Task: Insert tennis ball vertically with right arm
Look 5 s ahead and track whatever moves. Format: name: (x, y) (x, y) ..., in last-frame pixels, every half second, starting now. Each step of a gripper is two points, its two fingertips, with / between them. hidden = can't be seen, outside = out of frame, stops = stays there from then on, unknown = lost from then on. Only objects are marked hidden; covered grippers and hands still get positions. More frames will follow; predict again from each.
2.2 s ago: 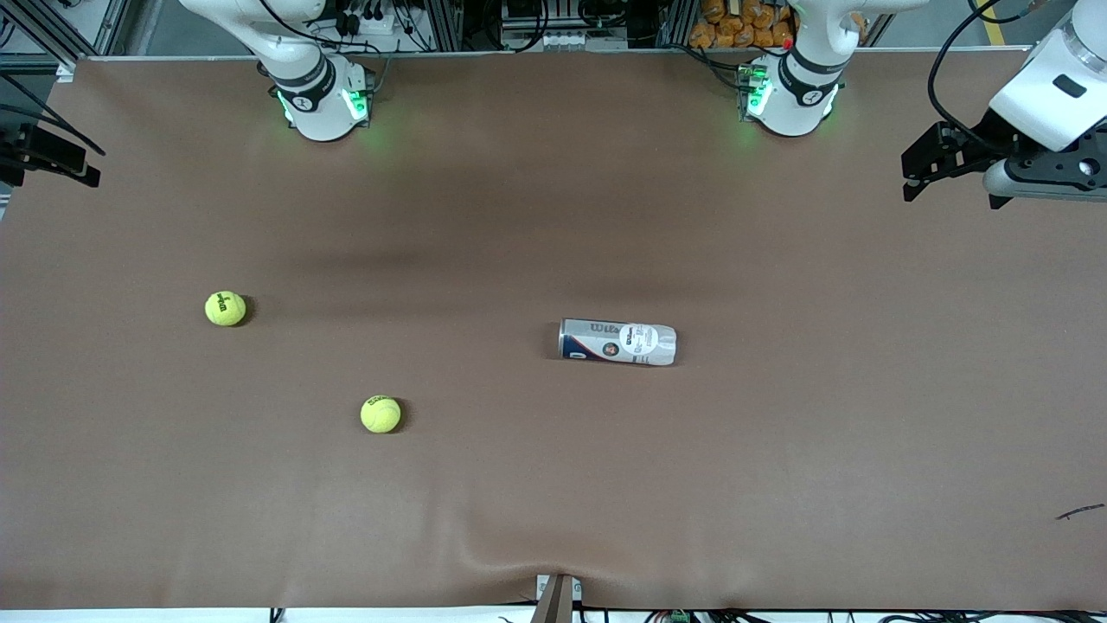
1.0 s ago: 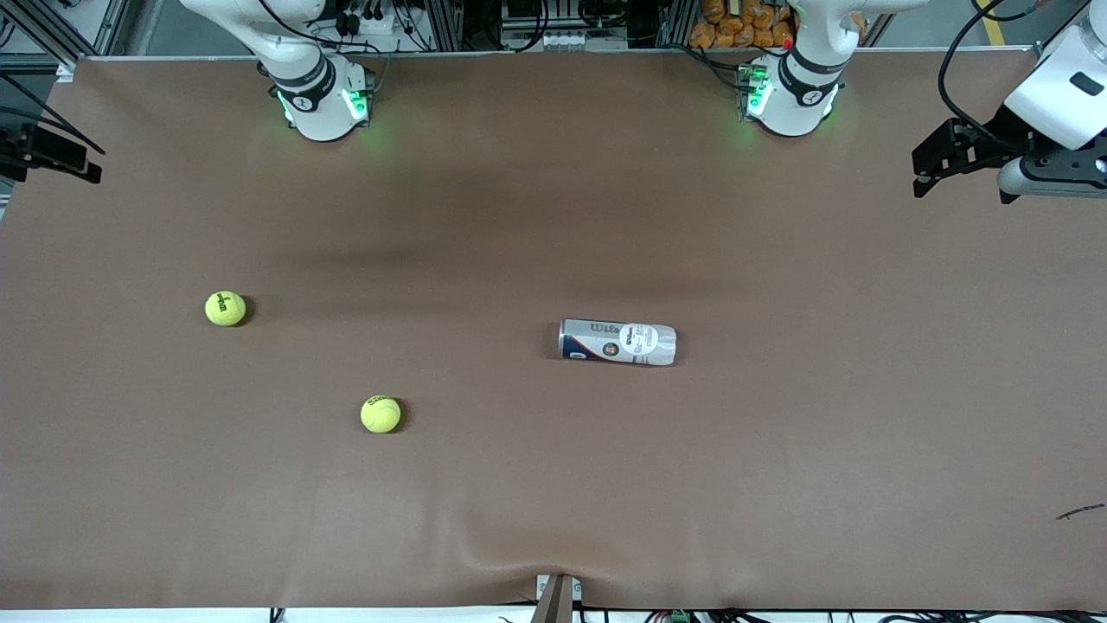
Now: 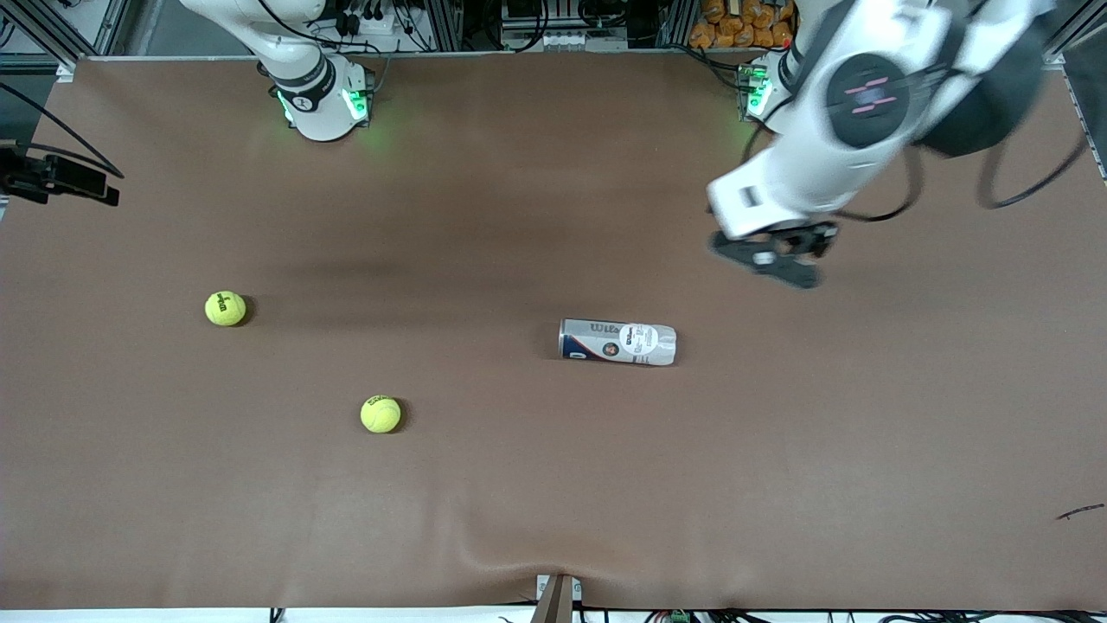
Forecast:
yellow tennis ball: (381, 414) (381, 414) (381, 414) (381, 414) (381, 414) (381, 414) (363, 411) (317, 406) (271, 400) (247, 390) (245, 385)
robot's left gripper: (727, 225)/(787, 249) (633, 247)/(670, 283) (617, 285)/(625, 330) (623, 299)/(619, 342) (627, 310)/(623, 353) (630, 316)/(633, 358) (634, 320)/(641, 361) (635, 325)/(636, 366) stops
robot's right gripper: (51, 198)/(116, 199) (58, 240)/(119, 241) (135, 340)/(192, 335) (244, 383)/(297, 376) (319, 419)/(367, 408) (346, 421)/(392, 411) (356, 419)/(401, 410) (347, 430)/(379, 424) (258, 403)/(291, 402) (230, 392)/(262, 390) (231, 383)/(262, 381)

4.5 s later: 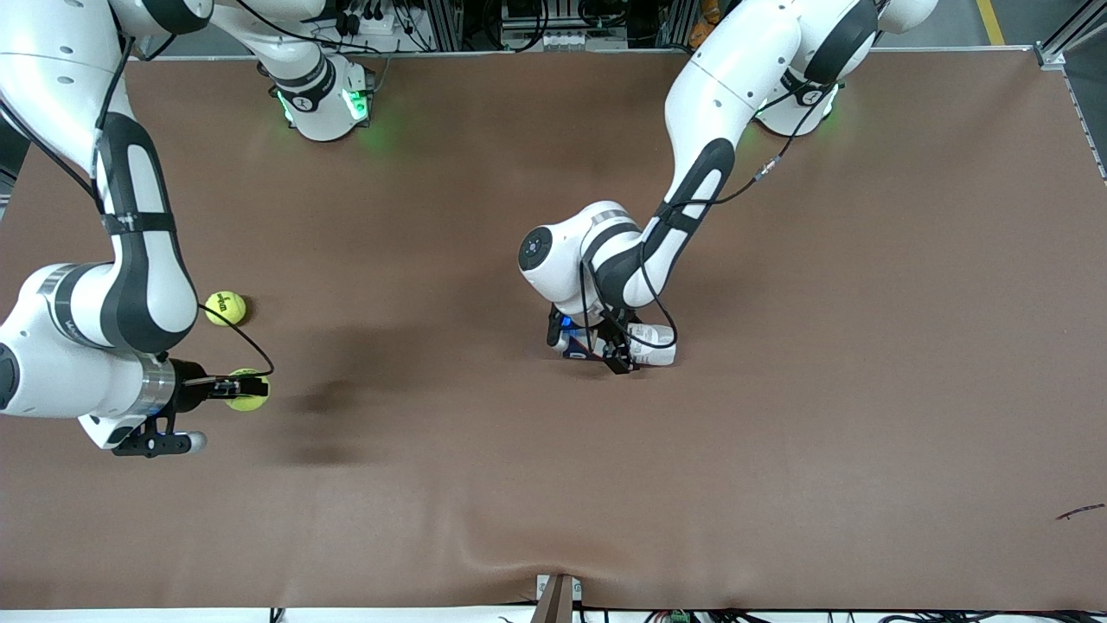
yellow tennis ball: (246, 389) (245, 385) (244, 381) (246, 380) (248, 368) (236, 348) (242, 340) (255, 334) (296, 323) (347, 317) (409, 315)
white and blue tennis ball can: (617, 343) (615, 343) (612, 343) (556, 347) (512, 349) (466, 343) (435, 326) (429, 317) (445, 329) (457, 338) (463, 343)
robot's left gripper: (638, 326)/(636, 366) (638, 331)/(636, 364) (632, 331)/(630, 364) (573, 341)/(570, 373) (531, 347)/(531, 378) (476, 348)/(480, 380) (437, 337)/(447, 370) (421, 324)/(435, 357) (433, 329)/(451, 362) (449, 340)/(467, 372) (454, 343)/(473, 374)
robot's right gripper: (230, 392)/(263, 390) (230, 383)/(262, 381) (228, 382)/(259, 380) (229, 382)/(261, 380) (239, 371)/(268, 369) (217, 346)/(246, 346) (225, 339)/(252, 345) (245, 328)/(270, 340) (277, 317)/(303, 334) (344, 297)/(369, 322) (392, 307)/(414, 337)

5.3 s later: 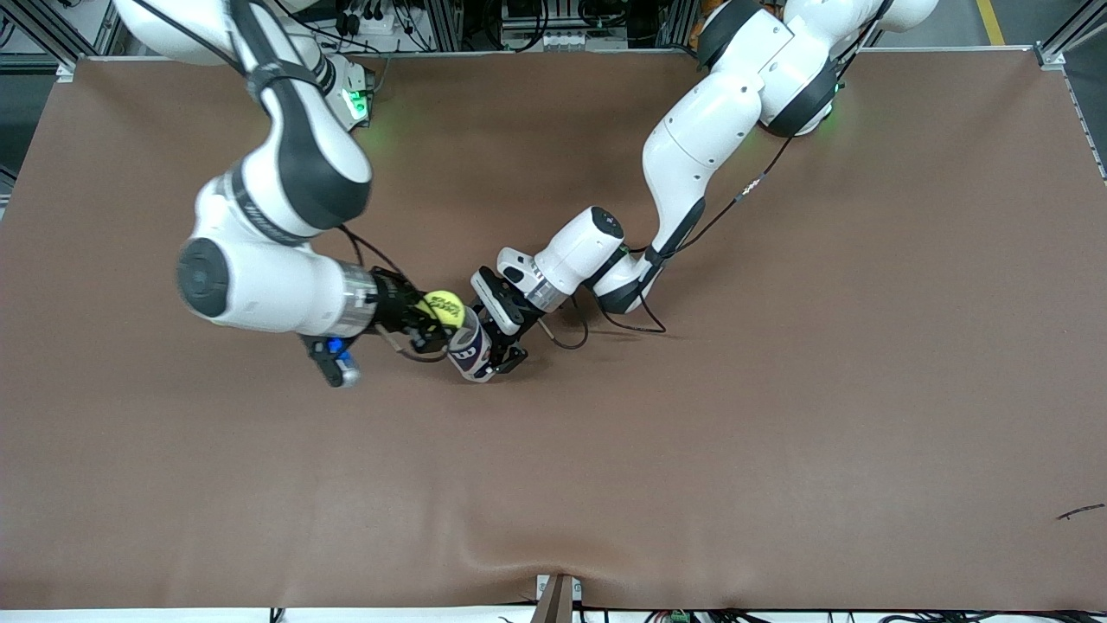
yellow tennis ball: (443, 313) (448, 319) (455, 331) (464, 344) stops
robot's right gripper: (428, 301)/(450, 330) (437, 309)/(460, 337) (429, 304)/(463, 343) (417, 312)/(449, 351) (294, 343)/(341, 366) (209, 342)/(257, 352) (182, 327)/(227, 331) (183, 309)/(225, 309) (195, 306)/(235, 306) (200, 300)/(239, 300) (207, 302)/(234, 302)

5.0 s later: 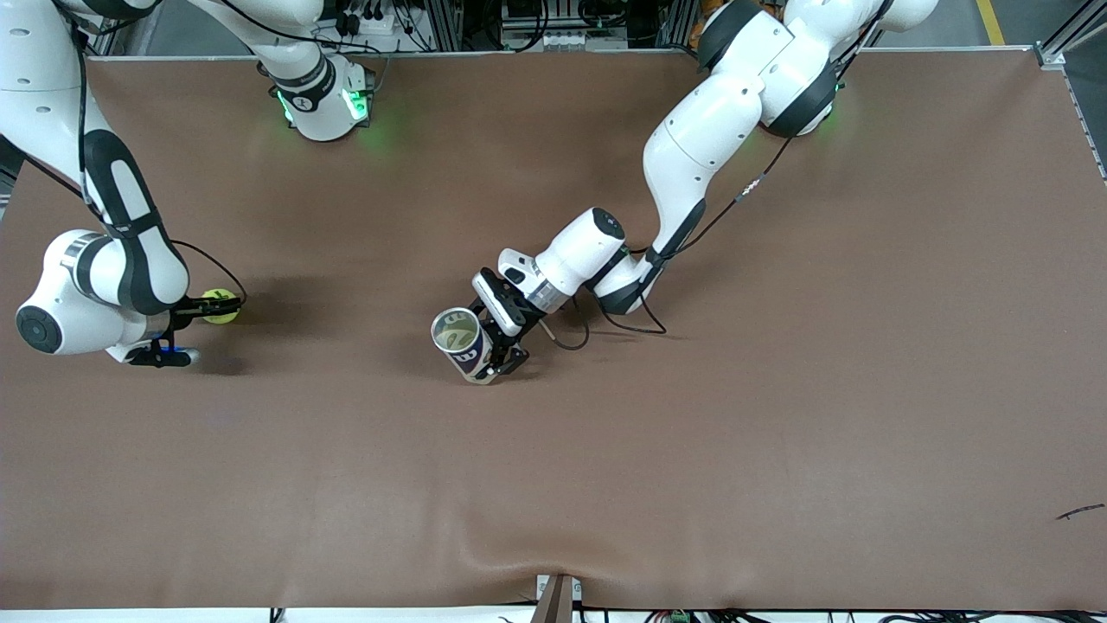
yellow tennis ball: (218, 306) (194, 339) (267, 339) (374, 336) (454, 329) (460, 335) (463, 342) stops
robot's left gripper: (457, 346)/(477, 377) (457, 346)/(476, 377) (456, 346)/(476, 377) (456, 346)/(476, 377) (456, 346)/(476, 377) (457, 346)/(477, 378) (457, 346)/(477, 378) (457, 345)/(477, 378) (456, 342)/(482, 379) (480, 344)/(506, 380) (493, 337)/(520, 372)
robot's right gripper: (207, 301)/(235, 301) (182, 335)/(213, 332) (262, 332)/(292, 339) (370, 323)/(397, 344) (449, 315)/(472, 342) (450, 314)/(474, 341) (445, 307)/(478, 346) (437, 311)/(473, 347) (338, 328)/(387, 346) (198, 322)/(251, 326) (125, 257)/(185, 260)

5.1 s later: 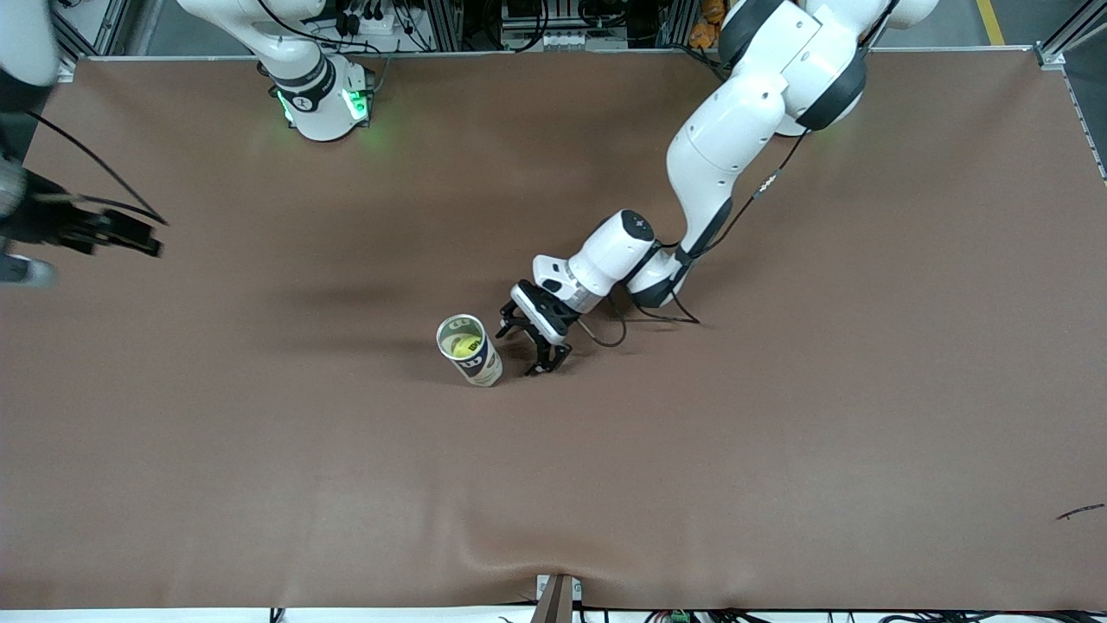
robot's left gripper: (499, 339)/(526, 373) (526, 358)/(557, 390) (565, 387)/(600, 417) (639, 429)/(681, 455) (736, 462)/(789, 484) (826, 430)/(890, 450) (863, 343)/(937, 358) (930, 296)/(1012, 305) (936, 241)/(1017, 248) (939, 198)/(1017, 202) (940, 174)/(1021, 177)
robot's right gripper: (94, 247)/(154, 249) (41, 196)/(109, 196) (38, 189)/(106, 189) (36, 189)/(106, 188) (15, 198)/(88, 199) (18, 197)/(91, 198) (7, 194)/(79, 198) (2, 193)/(73, 197) outside/(69, 197) outside/(70, 198) (14, 203)/(87, 204)

